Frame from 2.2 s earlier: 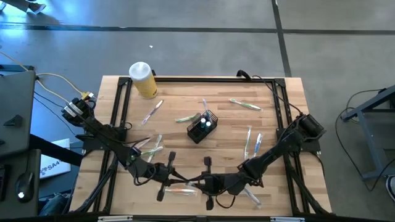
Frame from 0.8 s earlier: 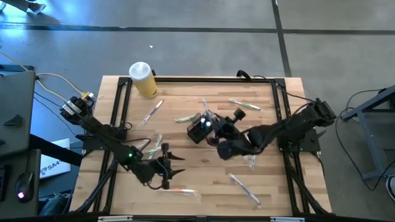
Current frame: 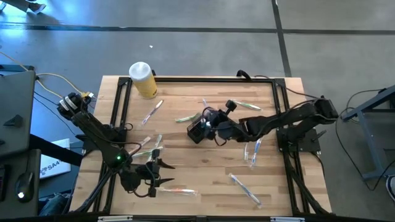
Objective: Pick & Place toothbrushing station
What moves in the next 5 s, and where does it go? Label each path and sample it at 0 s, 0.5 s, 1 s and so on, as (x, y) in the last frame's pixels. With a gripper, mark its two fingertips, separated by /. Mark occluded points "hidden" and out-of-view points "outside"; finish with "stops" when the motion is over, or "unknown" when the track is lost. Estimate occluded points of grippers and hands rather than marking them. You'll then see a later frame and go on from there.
wrapped green toothbrush: (246, 105) (246, 105) (246, 105) (246, 105) (246, 105) (246, 105) (246, 105) (248, 110) (247, 125) (228, 134) (204, 142)
robot's left gripper: (175, 169)/(174, 179) (175, 164)/(175, 174) (175, 162)/(175, 172) (167, 143)/(168, 152) (170, 125)/(171, 131) (176, 127)/(176, 133) (179, 129)/(179, 135) (182, 131)/(181, 137) (183, 129)/(182, 136) (195, 131)/(192, 148) (200, 134)/(196, 153)
robot's right gripper: (207, 111)/(207, 110) (207, 111)/(207, 111) (208, 111)/(209, 110) (208, 117)/(214, 110) (237, 108)/(245, 101) (238, 104)/(245, 97) (237, 111)/(243, 105) (243, 109)/(243, 109) (237, 121)/(237, 121) (216, 138)/(216, 138) (202, 141)/(202, 141)

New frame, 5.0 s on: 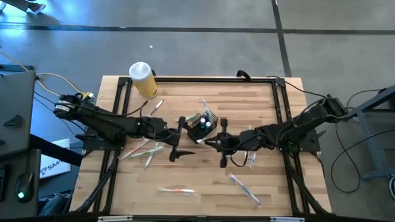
wrapped green toothbrush: (204, 142) (202, 139) (200, 137) (199, 138) (194, 133) (186, 116) (186, 117) (189, 119) (191, 122) (194, 123) (194, 124)
robot's left gripper: (200, 134)/(196, 153) (201, 132)/(197, 151) (204, 130)/(202, 149) (204, 134)/(203, 139) (198, 134)/(198, 134) (189, 116)/(189, 117) (190, 118)/(190, 119) (192, 120)/(192, 120) (194, 122)/(195, 123) stops
robot's right gripper: (202, 141)/(202, 141) (199, 135)/(199, 135) (198, 137)/(198, 137) (199, 138)/(199, 138) (201, 132)/(202, 126) (204, 136)/(208, 125) stops

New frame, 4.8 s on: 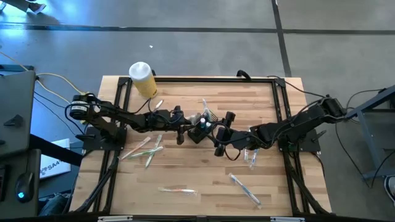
wrapped orange toothbrush: (136, 149) (136, 149) (136, 149) (136, 149) (136, 149) (136, 149) (136, 149) (136, 149) (147, 140) (162, 133) (180, 126)
robot's left gripper: (195, 124)/(196, 126) (195, 124)/(196, 126) (195, 121)/(195, 126) (180, 115)/(181, 121) (162, 118)/(163, 123) (147, 134)/(149, 138) (141, 138)/(144, 142) (142, 141)/(144, 146) (151, 136)/(151, 136) (175, 133)/(175, 133) (187, 122)/(187, 122)

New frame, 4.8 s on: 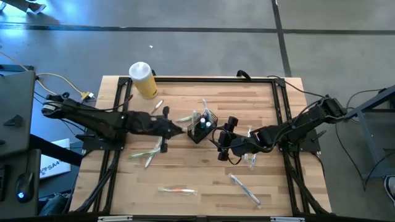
wrapped orange toothbrush: (177, 131) (185, 120) (189, 121) (191, 122) stops
robot's left gripper: (187, 131)/(187, 131) (186, 118)/(186, 118) (191, 119)/(191, 119) (193, 121)/(193, 121) (195, 124)/(195, 124) (196, 125)/(196, 126) (195, 124)/(196, 127) (191, 118)/(191, 127) (163, 136)/(162, 145) (148, 146)/(149, 154) (150, 149)/(151, 157)

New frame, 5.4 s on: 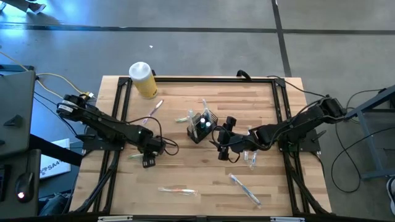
wrapped green toothbrush: (146, 153) (147, 152) (148, 149) hidden hidden (189, 124) (191, 123) (191, 123) (192, 125) stops
robot's left gripper: (150, 150)/(151, 157) (152, 152)/(152, 153) (162, 143)/(162, 144) (173, 132)/(173, 133) (187, 136)/(187, 136) (191, 123)/(191, 123) (194, 124)/(194, 124) (194, 122)/(194, 123) (196, 127)/(196, 128) (197, 129)/(197, 129) (193, 127)/(193, 128)

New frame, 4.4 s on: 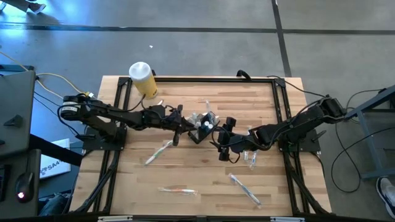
robot's left gripper: (197, 128)/(197, 129) (193, 127)/(193, 128) (193, 128)/(193, 128) (194, 128)/(193, 129) (194, 127)/(194, 128) (193, 125)/(193, 131) (194, 123)/(194, 131) (191, 120)/(191, 128) (174, 122)/(174, 129) (164, 139)/(165, 146) (166, 142)/(168, 148)

